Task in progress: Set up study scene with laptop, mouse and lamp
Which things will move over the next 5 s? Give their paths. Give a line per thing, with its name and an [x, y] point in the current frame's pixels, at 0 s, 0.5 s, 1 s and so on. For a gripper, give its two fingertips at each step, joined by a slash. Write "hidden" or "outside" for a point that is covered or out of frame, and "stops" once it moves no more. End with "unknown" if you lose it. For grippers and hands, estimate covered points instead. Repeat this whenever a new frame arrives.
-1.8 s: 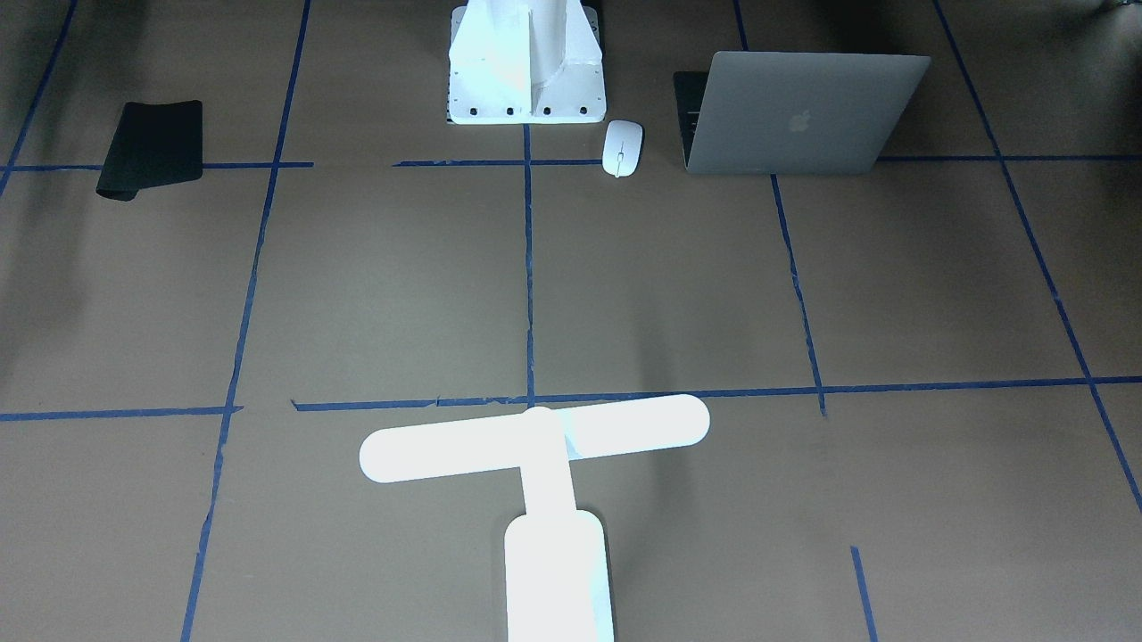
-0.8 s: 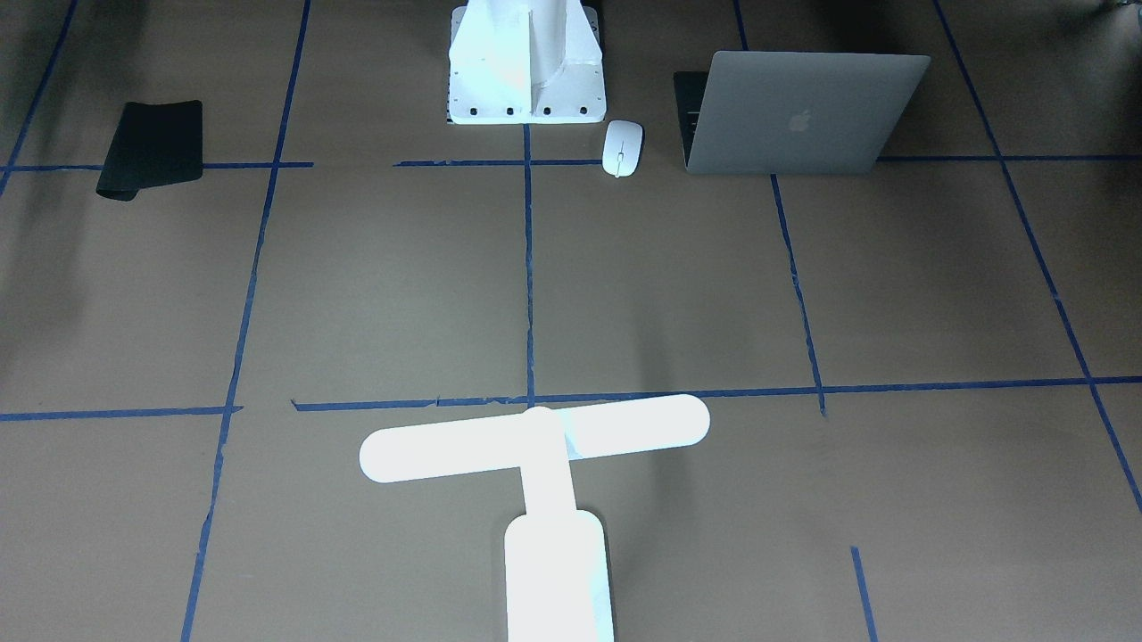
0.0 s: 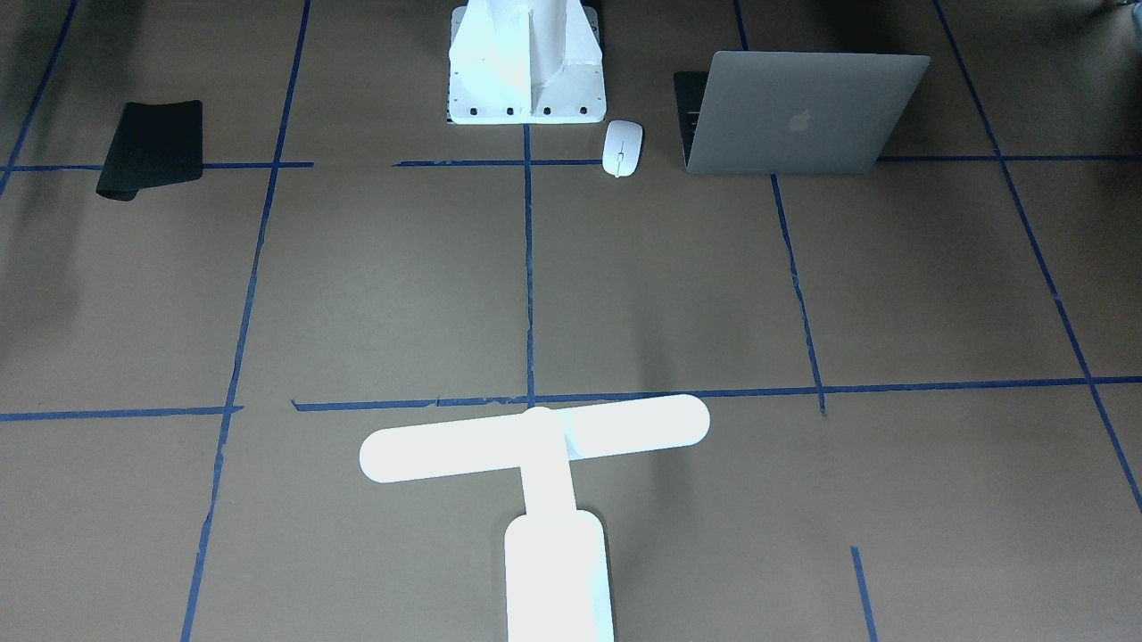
robot's left gripper: outside/[1140, 193] outside/[1103, 188] [1102, 143]/[1045, 146] [994, 96]/[948, 111] [912, 46]/[878, 77] [880, 29]/[860, 71] [856, 35]/[844, 81] [835, 29]/[824, 76] [825, 29]/[815, 76] [824, 40]/[818, 83] [821, 43]/[814, 85]

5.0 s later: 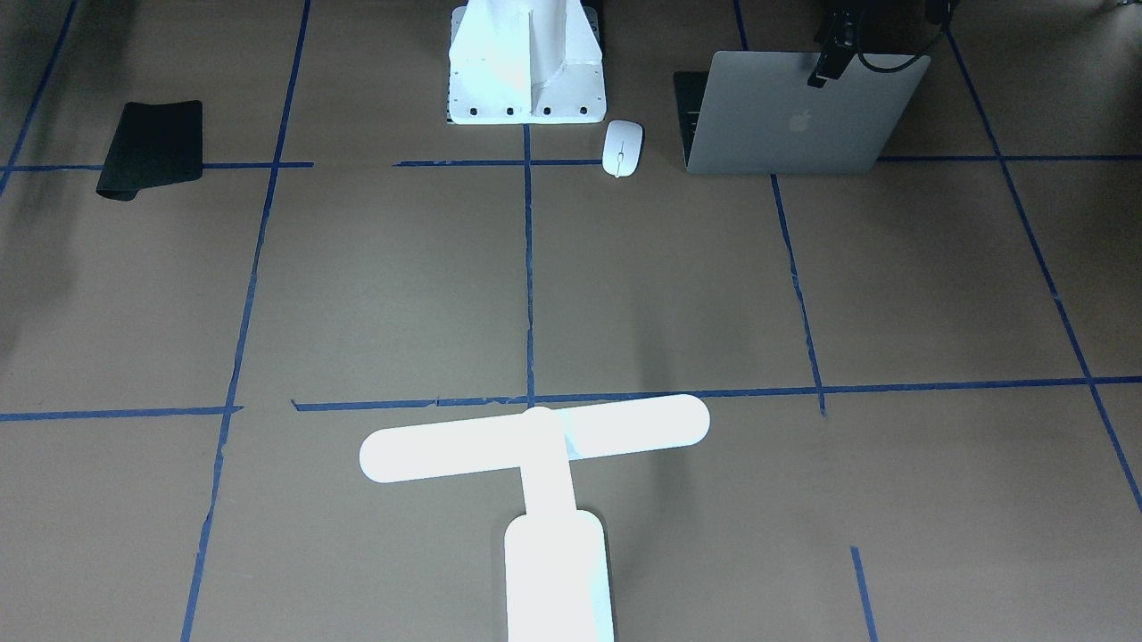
silver laptop: [794, 112] [803, 121] [813, 129] [822, 137] [763, 210] [703, 284] [660, 320] [626, 335] [593, 349] [580, 355] [580, 355]
robot's left gripper: [820, 44]/[814, 85] [812, 70]/[811, 81] [828, 79]/[828, 82] [841, 108]/[842, 110] [786, 184]/[787, 187] [713, 257]/[713, 260] [631, 309]/[632, 312] [589, 345]/[589, 349] [583, 352]/[584, 356] [578, 337]/[582, 365] [577, 296]/[576, 342]

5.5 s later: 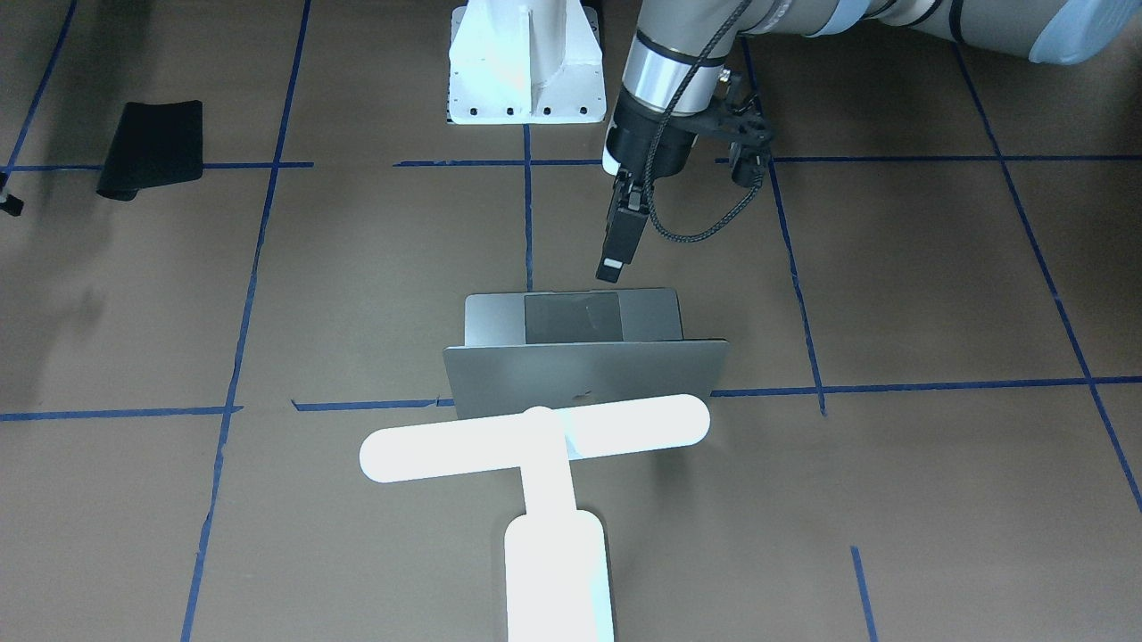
black mouse pad: [153, 148] [153, 148] [153, 148] [153, 148] [153, 148] [170, 147] [203, 169] [273, 242] [343, 315] [377, 356] [388, 379]
robot's left gripper: [621, 230]/[611, 273] [650, 197]/[633, 238] [650, 186]/[625, 223] [649, 181]/[624, 218] [650, 178]/[624, 215] [649, 178]/[624, 214] [653, 168]/[628, 203] [705, 148]/[675, 177] [722, 129]/[686, 159] [723, 113]/[686, 142] [715, 106]/[673, 134]
robot's right gripper: [30, 200]/outside [82, 179]/[32, 178] [115, 170]/[65, 166] [132, 165]/[85, 162] [134, 165]/[103, 163] [129, 162]/[128, 162] [168, 163]/[168, 163] [246, 228]/[245, 229] [313, 318]/[312, 318] [339, 391]/[339, 391] [354, 394]/[342, 394]

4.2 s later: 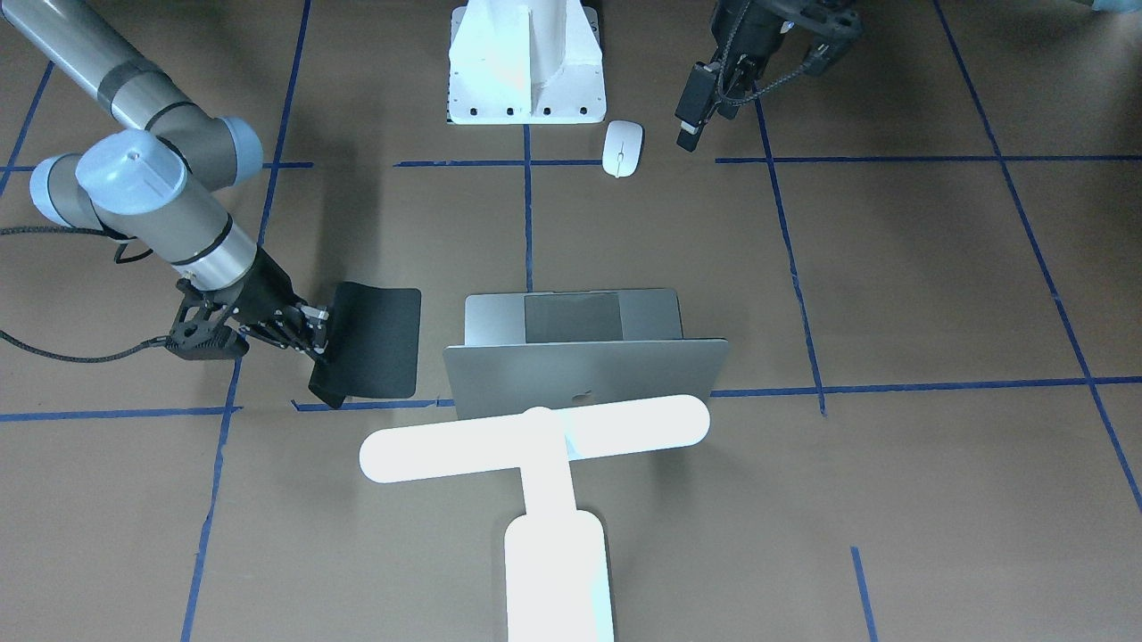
black mouse pad: [369, 342] [381, 365] [388, 380] stops
robot's left gripper: [724, 119]/[686, 149] [722, 112]/[684, 140] [712, 102]/[664, 127] [697, 95]/[638, 104] [676, 118]/[619, 113] [651, 144]/[600, 128] [648, 149]/[598, 132] [650, 151]/[599, 135] [650, 153]/[600, 138] [646, 158]/[597, 143] [636, 156]/[603, 146]
robot's right gripper: [328, 355]/[327, 355] [342, 397]/[342, 397] [364, 386]/[335, 385] [323, 330]/[269, 333] [274, 273]/[222, 279] [216, 241]/[166, 245] stops

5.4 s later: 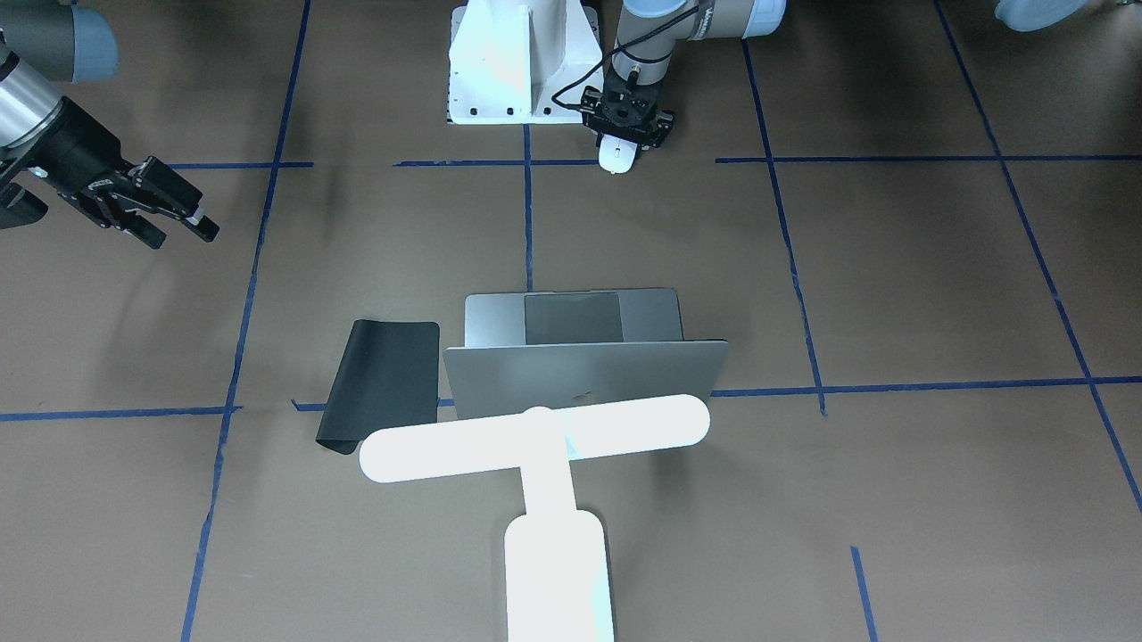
white computer mouse: [619, 144] [550, 196] [481, 248] [427, 295] [405, 333] [384, 370] [376, 367] [369, 363] [364, 361] [366, 364] [369, 373]
robot's left gripper: [626, 154]/[592, 143] [581, 172]/[544, 160] [513, 234]/[472, 222] [432, 315]/[389, 307] [400, 353]/[354, 348] [404, 378]/[358, 374] [408, 388]/[363, 386] [389, 376]/[345, 373] [385, 371]/[340, 368] [391, 374]/[340, 370] [399, 376]/[330, 370]
robot's right gripper: [214, 233]/[165, 238] [199, 228]/[150, 232] [167, 226]/[118, 228] [137, 219]/[88, 221] [136, 217]/[88, 219] [141, 218]/[92, 221] [146, 219]/[97, 222] [152, 227]/[104, 230] stops

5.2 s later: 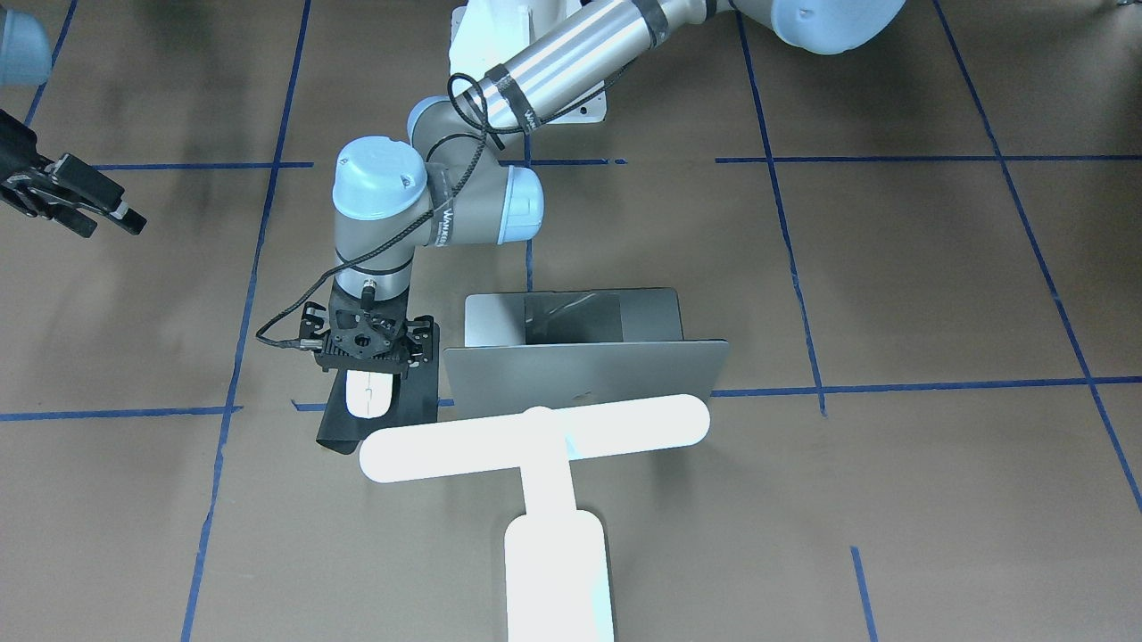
robot's left gripper: [401, 373]/[330, 367] [424, 334]/[353, 324] [479, 290]/[409, 275] [574, 274]/[507, 259] [715, 271]/[648, 256] [902, 289]/[830, 267] [1114, 301]/[1029, 278] outside/[1125, 244] outside outside outside
robot's right gripper: [142, 225]/[95, 227] [130, 218]/[84, 221] [111, 205]/[67, 207] [74, 193]/[32, 193] [27, 178]/outside outside outside outside outside outside outside

